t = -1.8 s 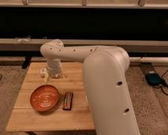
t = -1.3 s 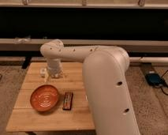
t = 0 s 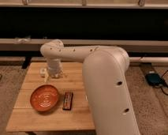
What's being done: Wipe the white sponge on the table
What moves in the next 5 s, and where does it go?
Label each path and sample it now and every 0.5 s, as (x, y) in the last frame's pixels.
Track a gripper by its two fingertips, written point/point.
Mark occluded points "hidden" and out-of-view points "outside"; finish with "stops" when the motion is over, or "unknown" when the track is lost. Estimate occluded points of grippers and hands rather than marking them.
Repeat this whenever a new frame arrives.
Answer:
white sponge: hidden hidden hidden (87, 80) (88, 80) (88, 80) (88, 79) (87, 79) (86, 79) (79, 79) (75, 82)
robot's right gripper: (47, 84)/(63, 78) (47, 84)/(64, 78) (63, 80)/(78, 76) (78, 80)/(93, 76) (83, 82)/(97, 80) (84, 81)/(98, 79) (87, 80)/(92, 79) (85, 80)/(86, 79) (83, 80)/(84, 80) (76, 80)/(77, 80) (71, 82)/(72, 81)

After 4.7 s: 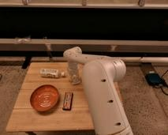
white sponge: (75, 79) (75, 83) (75, 87) (76, 91) (82, 90) (88, 89) (92, 87) (93, 85) (88, 81) hidden (79, 80)
robot's right gripper: (73, 80)/(73, 80) (71, 82)/(71, 81) (71, 85)/(72, 85) (73, 92)/(74, 91) (80, 91)/(81, 91) (86, 90)/(87, 90) (91, 89)/(92, 89) (90, 86)/(91, 86) (84, 81)/(85, 81) (80, 79)/(81, 79) (71, 82)/(79, 80)

